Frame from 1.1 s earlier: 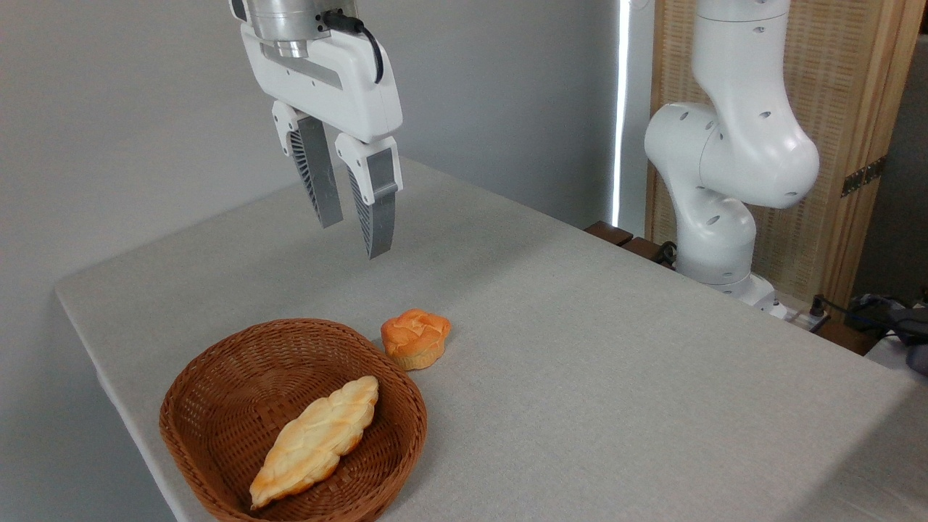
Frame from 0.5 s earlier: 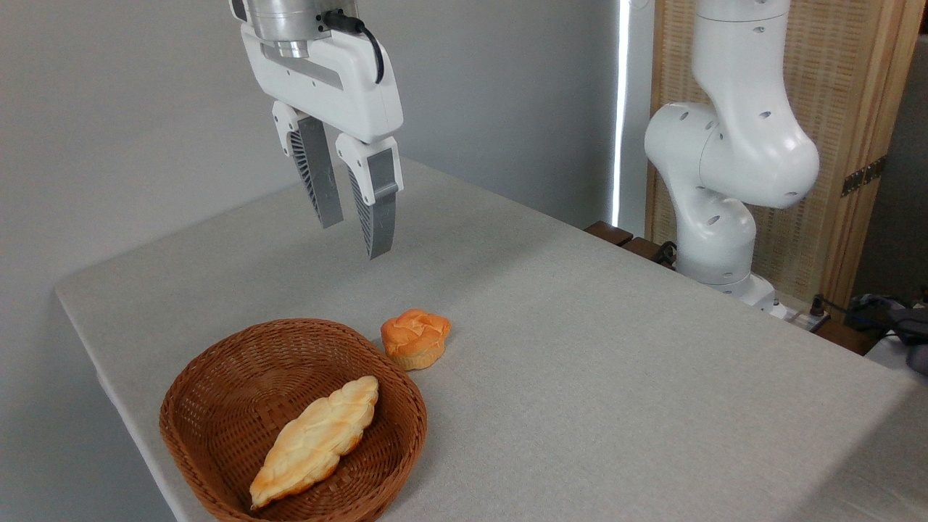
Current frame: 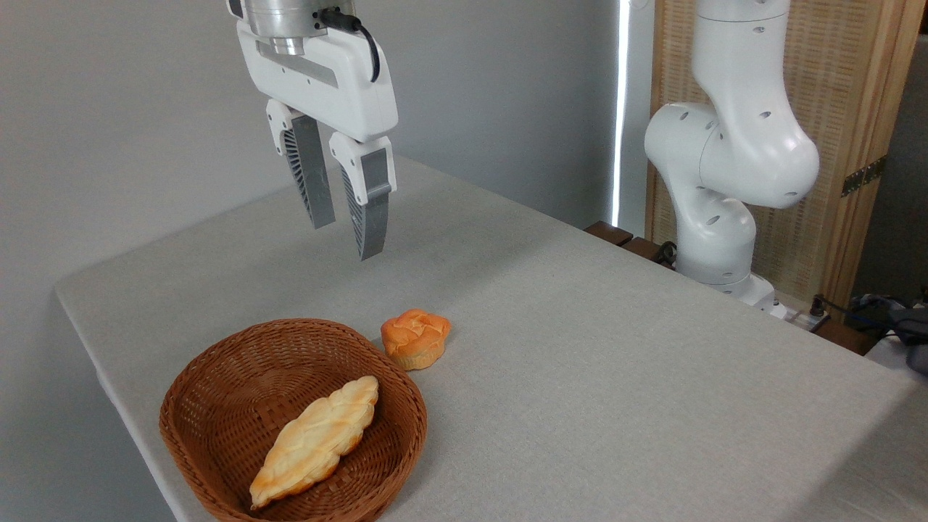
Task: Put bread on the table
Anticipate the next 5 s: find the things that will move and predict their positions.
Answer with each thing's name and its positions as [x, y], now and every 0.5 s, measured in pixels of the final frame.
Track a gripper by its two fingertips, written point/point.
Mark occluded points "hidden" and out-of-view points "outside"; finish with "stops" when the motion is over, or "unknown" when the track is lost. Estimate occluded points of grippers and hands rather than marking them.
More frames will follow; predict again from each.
long braided bread: [315, 441] [315, 441] [315, 441] [315, 441] [315, 441] [309, 436] [306, 431] [306, 437] [306, 438] [323, 419] [365, 370]
robot gripper: [323, 225]/[371, 257] [262, 273]/[312, 309] [268, 318]/[321, 352] [273, 363]/[331, 396] [278, 409]/[341, 439] [296, 429]/[352, 457] [296, 429]/[351, 458] [301, 430]/[342, 453] [302, 431]/[339, 451] [320, 411]/[354, 430] [363, 363]/[393, 381]

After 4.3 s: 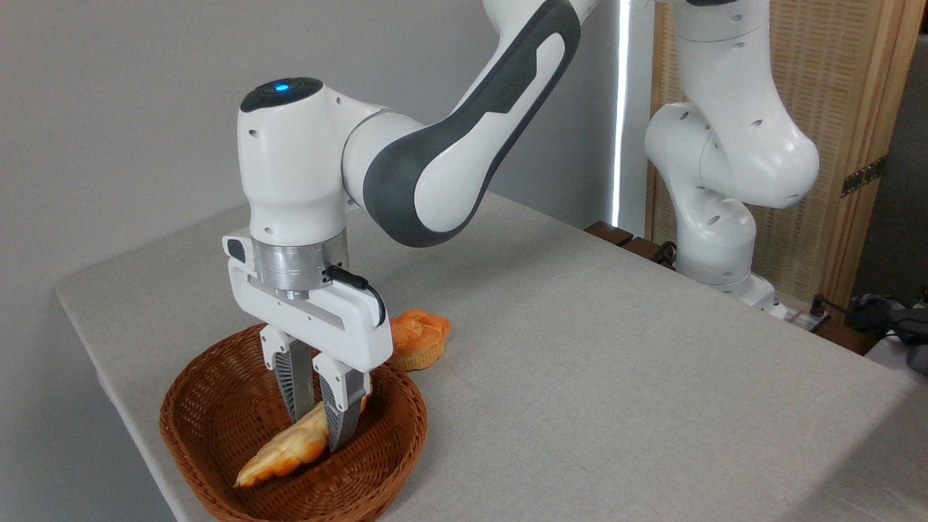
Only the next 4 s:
long braided bread: [306, 438] [348, 390] [390, 342] [430, 310] [461, 342] [492, 375] [510, 394] stops
robot gripper: [303, 431]/[338, 449] [346, 382]/[377, 400] [388, 333]/[417, 351] [425, 296]/[453, 314] [441, 302]/[476, 328] [457, 309]/[499, 341] [447, 303]/[495, 337] [371, 260]/[420, 291] [325, 233]/[374, 264]

